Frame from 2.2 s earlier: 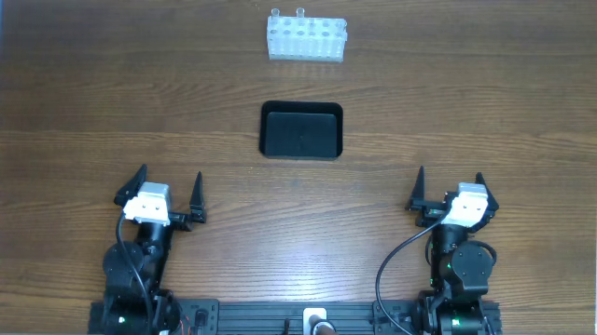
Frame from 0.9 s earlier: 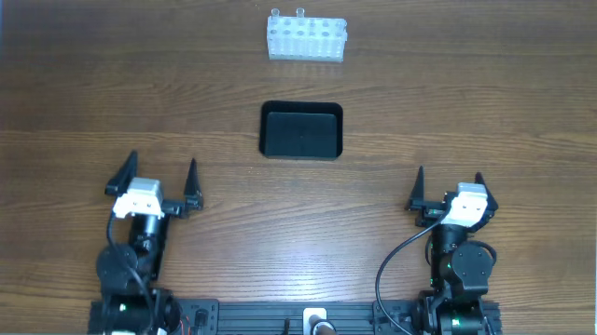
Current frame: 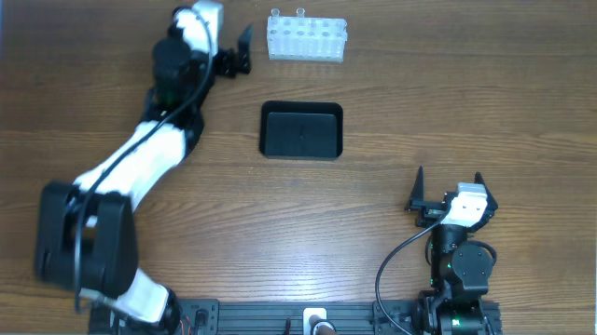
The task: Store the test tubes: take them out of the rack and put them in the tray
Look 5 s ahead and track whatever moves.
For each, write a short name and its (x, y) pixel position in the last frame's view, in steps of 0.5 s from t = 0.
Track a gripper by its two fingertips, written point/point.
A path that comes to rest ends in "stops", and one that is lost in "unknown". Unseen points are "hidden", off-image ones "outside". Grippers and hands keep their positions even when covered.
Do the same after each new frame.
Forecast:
left gripper: (187, 11)/(251, 25) (231, 0)/(286, 2) (243, 1)/(290, 4) (254, 2)/(294, 6) (264, 4)/(288, 6) (268, 6)/(285, 7) (271, 8)/(281, 9) (271, 8)/(281, 9) (271, 8)/(281, 9) (271, 2)/(281, 3) (261, 13)/(271, 14)

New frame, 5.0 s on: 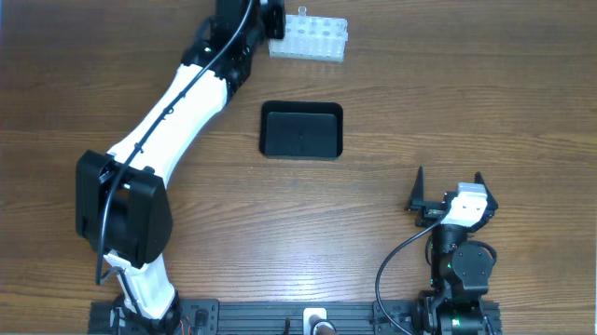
clear test tube: hidden (277, 94) (270, 115) (273, 127) (273, 130) stops
left gripper: (261, 13)/(271, 14) (273, 77)/(282, 78) (267, 99)/(277, 100) (270, 112)/(279, 113) (271, 115)/(280, 116) (268, 114)/(283, 116) (268, 47)/(290, 50) (271, 8)/(297, 12) (273, 6)/(300, 12) (281, 5)/(306, 12) (289, 6)/(308, 12)

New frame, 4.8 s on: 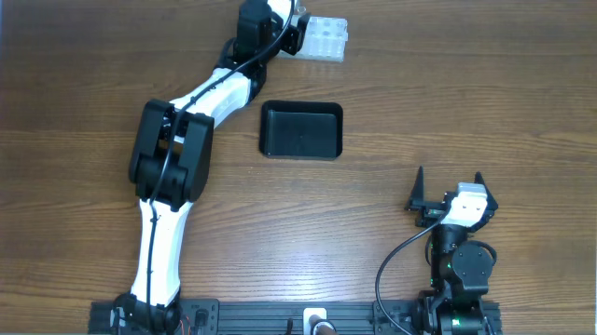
clear test tube: (301, 26) (299, 25) (299, 25) (299, 25) hidden hidden (284, 97) (282, 105) (279, 117) (282, 123) (284, 128)
left gripper: (286, 6)/(310, 13) (293, 6)/(307, 10) (296, 6)/(307, 10) (296, 6)/(307, 10) (296, 3)/(306, 6) (291, 24)/(301, 26) (283, 63)/(293, 65) (278, 87)/(288, 88) (277, 100)/(286, 101) (279, 107)/(288, 108) (279, 112)/(290, 113)

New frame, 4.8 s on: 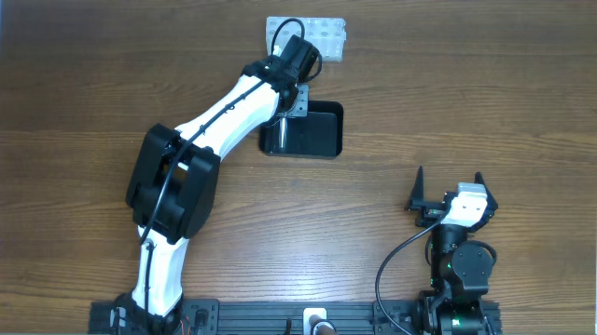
left gripper: (280, 112)/(289, 113) (279, 112)/(290, 113) (277, 102)/(295, 104) (271, 22)/(299, 26) (263, 1)/(309, 1) (215, 30)/(270, 31) (156, 68)/(217, 70) (98, 106)/(165, 109) (122, 151)/(183, 155) (134, 159)/(191, 165) (141, 164)/(196, 170)

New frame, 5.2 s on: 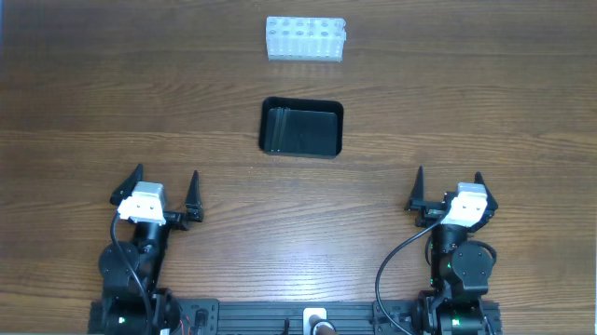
right gripper: (422, 167)/(479, 172) (422, 165)/(479, 171) (422, 164)/(479, 169) (426, 142)/(483, 150) (385, 92)/(441, 92) (308, 53)/(363, 44) (285, 24)/(337, 21) (295, 26)/(332, 23) (306, 26)/(323, 24) stops

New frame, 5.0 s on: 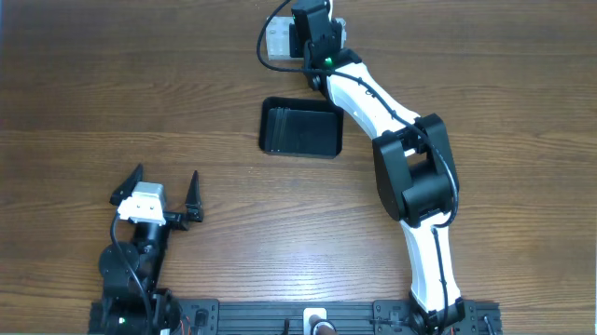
clear test tube: hidden hidden hidden hidden (306, 126) (301, 128) (297, 131) stops
right gripper: (310, 26)/(320, 25) (311, 25)/(321, 24) (308, 55)/(318, 54) (305, 85)/(314, 85) (301, 109)/(311, 109) (296, 109)/(308, 108) (290, 110)/(306, 108) (315, 52)/(348, 51) (326, 22)/(377, 20) (327, 29)/(371, 27) (334, 33)/(364, 32)

